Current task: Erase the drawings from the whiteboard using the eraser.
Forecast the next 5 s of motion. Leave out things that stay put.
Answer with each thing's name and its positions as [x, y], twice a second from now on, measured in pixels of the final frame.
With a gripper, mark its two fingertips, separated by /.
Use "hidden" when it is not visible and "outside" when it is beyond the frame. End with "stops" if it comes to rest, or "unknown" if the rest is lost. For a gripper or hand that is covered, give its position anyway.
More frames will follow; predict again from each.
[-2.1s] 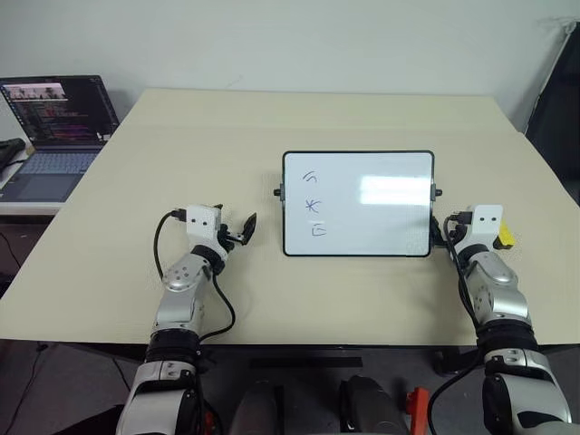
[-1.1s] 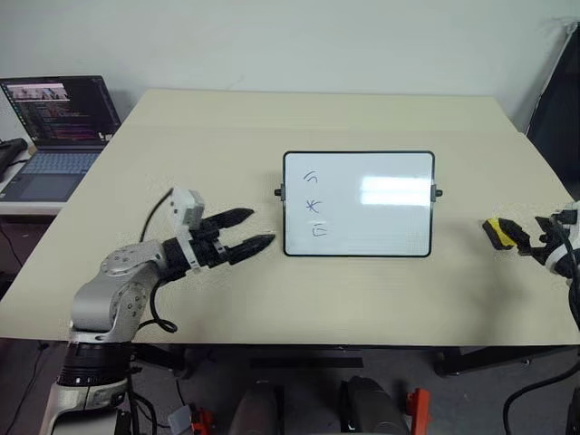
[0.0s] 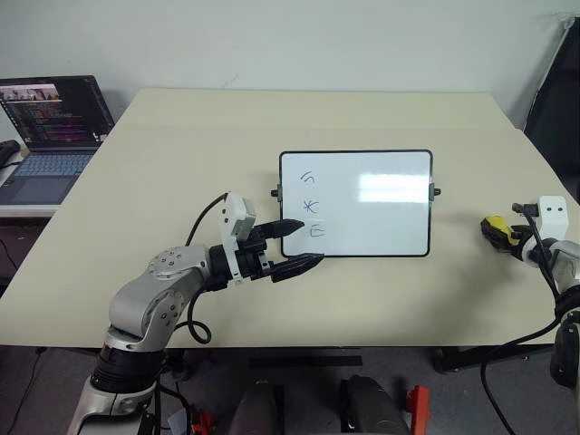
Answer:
yellow and black eraser: [499, 232] [495, 211] [450, 168] [337, 162] [318, 160] [312, 177] [318, 162] [318, 167] [351, 160] [403, 186] [392, 186]
left gripper: [304, 223]/[324, 256] [292, 221]/[313, 253] [258, 217]/[281, 246] [220, 207]/[248, 235] [224, 190]/[252, 223] [227, 198]/[255, 231] [230, 200]/[257, 233] [230, 203]/[256, 236] [232, 201]/[258, 236] [231, 199]/[256, 235] [236, 198]/[260, 234]
right gripper: [507, 224]/[482, 226] [494, 203]/[477, 203] [450, 161]/[434, 164] [336, 150]/[322, 166] [313, 148]/[304, 164] [305, 166]/[299, 183] [312, 152]/[305, 169] [313, 157]/[306, 173] [346, 148]/[336, 167] [398, 174]/[386, 194] [387, 174]/[376, 194]

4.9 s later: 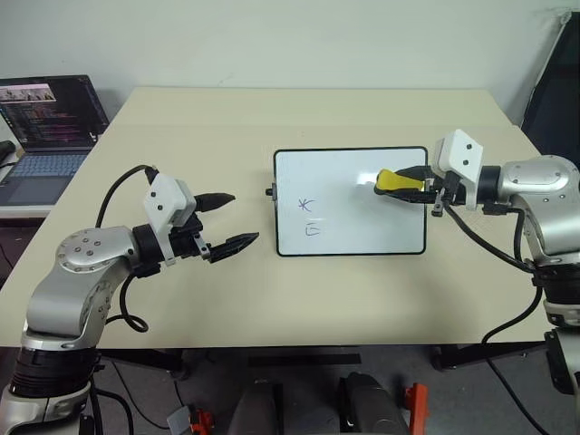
yellow and black eraser: [400, 183] [362, 196] [325, 209] [322, 169] [326, 185] [423, 194] [410, 197] [332, 198] [314, 208] [317, 221] [321, 236]
left gripper: [236, 198]/[259, 233] [239, 201]/[263, 236] [243, 204]/[266, 239] [244, 206]/[266, 240] [249, 201]/[271, 237] [246, 199]/[267, 235] [248, 205]/[268, 242] [249, 207]/[270, 242] [256, 209]/[276, 245] stops
right gripper: [395, 171]/[383, 191] [356, 184]/[347, 203] [317, 198]/[310, 215] [316, 159]/[308, 176] [323, 176]/[314, 192] [419, 184]/[407, 203] [404, 186]/[392, 206] [326, 188]/[315, 207] [308, 197]/[300, 214] [309, 211]/[302, 227] [312, 226]/[307, 243]

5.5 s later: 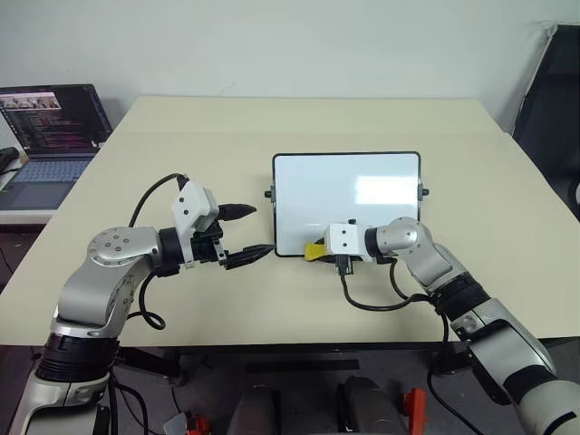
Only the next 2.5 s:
yellow and black eraser: [325, 252] [391, 108] [501, 202] [491, 218] [489, 220] hidden
left gripper: [257, 209]/[275, 246] [266, 206]/[284, 244] [316, 226]/[332, 266] [310, 226]/[326, 266] [270, 194]/[293, 226] [225, 180]/[260, 189]
right gripper: [314, 242]/[311, 258] [393, 97]/[380, 117] [502, 196]/[485, 195] [498, 208]/[475, 209] [497, 178]/[462, 186] [488, 189]/[450, 189]

